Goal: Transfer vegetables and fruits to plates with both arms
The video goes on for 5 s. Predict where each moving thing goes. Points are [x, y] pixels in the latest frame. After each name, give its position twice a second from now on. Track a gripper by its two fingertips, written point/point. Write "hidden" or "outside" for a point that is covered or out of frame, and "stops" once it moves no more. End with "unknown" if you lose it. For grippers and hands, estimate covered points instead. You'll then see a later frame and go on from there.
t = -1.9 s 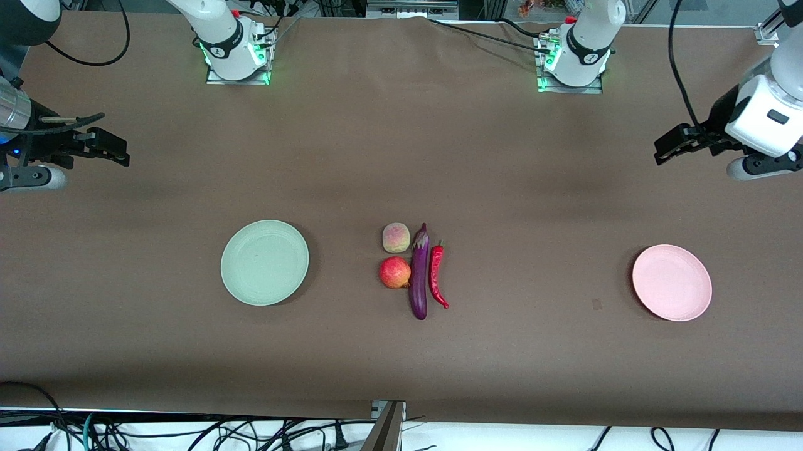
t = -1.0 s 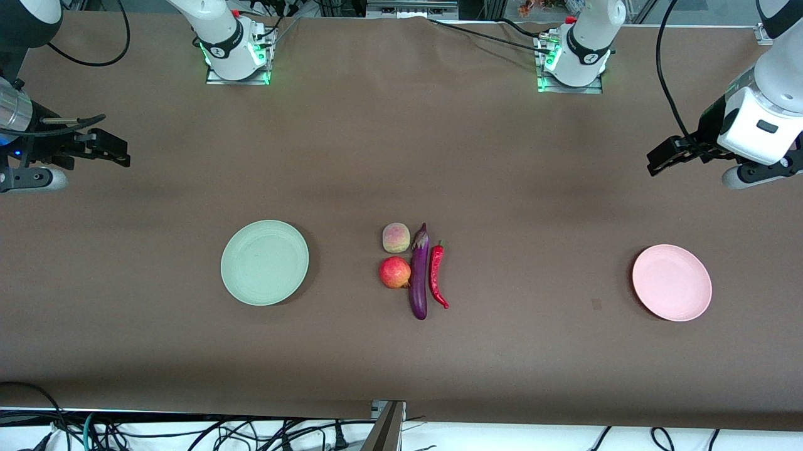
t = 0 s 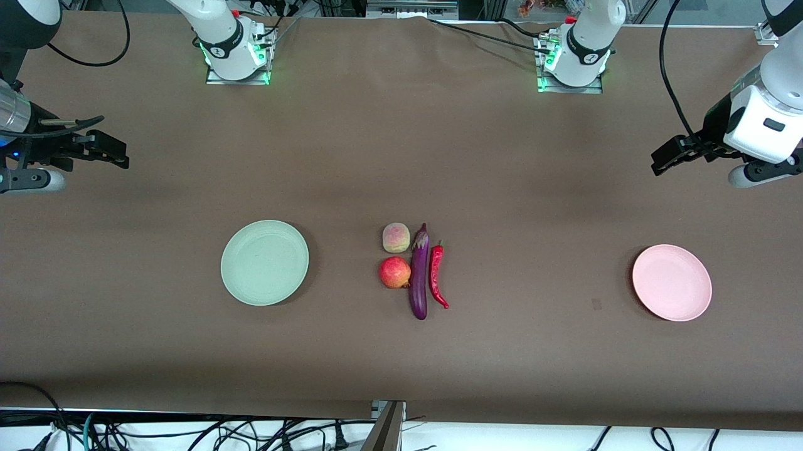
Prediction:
robot's right gripper: [74, 166]/[125, 164] [74, 167]/[125, 165] [73, 169]/[124, 167] [74, 171]/[124, 169] [77, 176]/[127, 174] [82, 182]/[131, 180] [103, 199]/[150, 196] [153, 219]/[196, 216] [186, 243]/[225, 241] [230, 244]/[268, 245] [306, 233]/[342, 239]

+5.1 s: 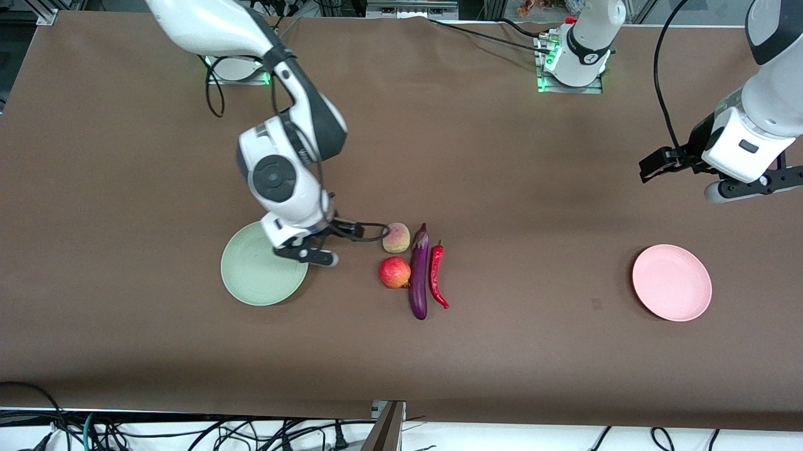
pale peach: [397, 238] [397, 238] [397, 238] [397, 238] [397, 238] [395, 237] [392, 235] [364, 240] [311, 252] [258, 264] [244, 265]
red chili pepper: [437, 274] [437, 274] [437, 274] [437, 274] [437, 274] [437, 274] [437, 274] [437, 274] [438, 274] [439, 273] [489, 271]
robot's left gripper: [643, 178]/[690, 169] [642, 180]/[688, 172] [602, 209]/[643, 203] [540, 254]/[577, 246] [501, 275]/[534, 266] [456, 278]/[487, 268] [438, 279]/[470, 269] [427, 282]/[458, 271] [430, 282]/[456, 273] [439, 280]/[447, 277] [454, 286]/[459, 284]
robot's right gripper: [318, 231]/[353, 238] [361, 228]/[394, 236] [376, 230]/[408, 236] [375, 234]/[407, 240] [379, 236]/[410, 242] [382, 238]/[408, 243] [381, 237]/[407, 242] [349, 236]/[378, 240] [264, 263]/[294, 263] [226, 269]/[255, 268] [231, 266]/[259, 265]

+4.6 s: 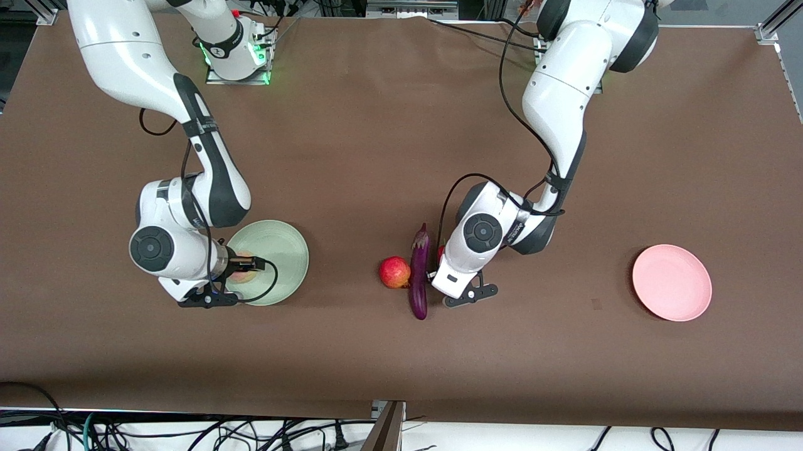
red chili pepper: [439, 273] [508, 270] [576, 267] [645, 263] [665, 259] [675, 257] [673, 264] [672, 277] [671, 283] stops
robot's left gripper: [441, 280]/[446, 278] [473, 287]/[478, 286] [592, 284]/[598, 285] [637, 262]/[643, 264] [658, 253]/[663, 255] [666, 258]/[671, 259] [663, 263]/[669, 265] [663, 273]/[669, 275] [662, 283]/[672, 287] [648, 283]/[680, 293] [558, 276]/[592, 278]
robot's right gripper: [228, 268]/[257, 267] [231, 265]/[259, 265] [231, 263]/[260, 263] [230, 269]/[264, 268] [308, 249]/[343, 255] [353, 252]/[385, 261] [372, 254]/[403, 264] [378, 257]/[408, 266] [381, 261]/[409, 269] [388, 267]/[403, 271] [378, 263]/[408, 270]

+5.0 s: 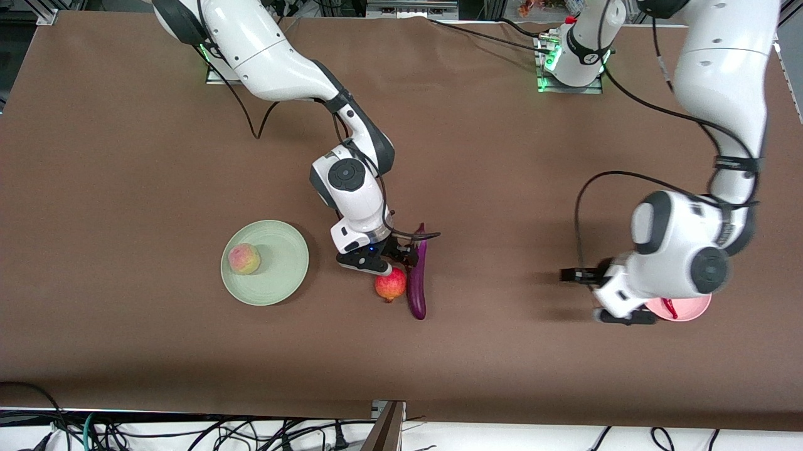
red pomegranate: [390, 284] [390, 285] [390, 286] [390, 286] [385, 289] [368, 287] [332, 279] [296, 270] [275, 264] stops
purple eggplant: [418, 272] [418, 272] [418, 272] [418, 272] [418, 272] [418, 272] [418, 272] [418, 272] [419, 273] [449, 284] [517, 285]
robot's left gripper: [559, 277]/[593, 278] [467, 254]/[501, 249] [456, 256]/[489, 250] [445, 253]/[478, 247] [435, 253]/[467, 246] [417, 249]/[449, 242] [402, 252]/[433, 249] [400, 261]/[431, 260] [411, 265]/[423, 266] [432, 280]/[444, 279] [515, 275]/[525, 276]
robot's right gripper: [379, 263]/[408, 270] [370, 268]/[402, 273] [369, 273]/[401, 278] [371, 280]/[403, 284] [372, 288]/[399, 290] [355, 285]/[382, 289] [300, 269]/[331, 272] [252, 269]/[282, 270] [261, 269]/[289, 269] [243, 266]/[281, 266] [179, 239]/[225, 234]

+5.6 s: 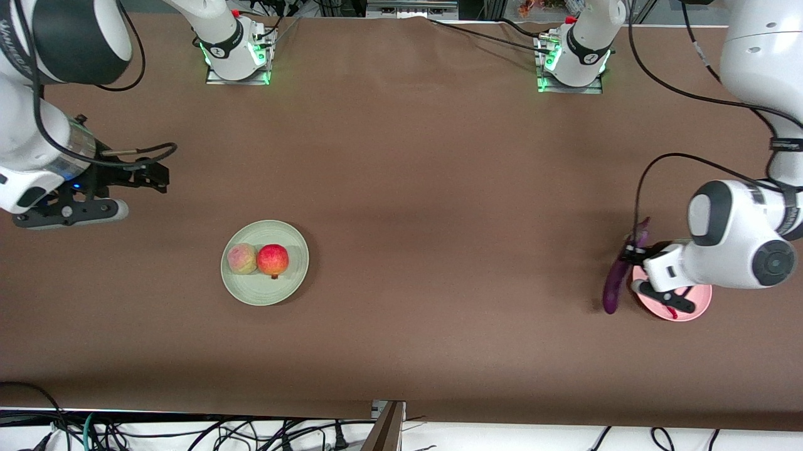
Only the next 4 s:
purple eggplant: [624, 267] [665, 271] stops
robot's left gripper: [621, 256]/[631, 260] [671, 257]/[680, 263] [667, 265]/[676, 270] [661, 262]/[676, 272] [664, 260]/[696, 278] [700, 236]/[741, 252] [702, 185]/[752, 197] [666, 169]/[719, 170] [677, 166]/[728, 163]
robot's right gripper: [110, 194]/[162, 189] [73, 152]/[125, 151] [87, 150]/[138, 147] [85, 155]/[137, 151] stops

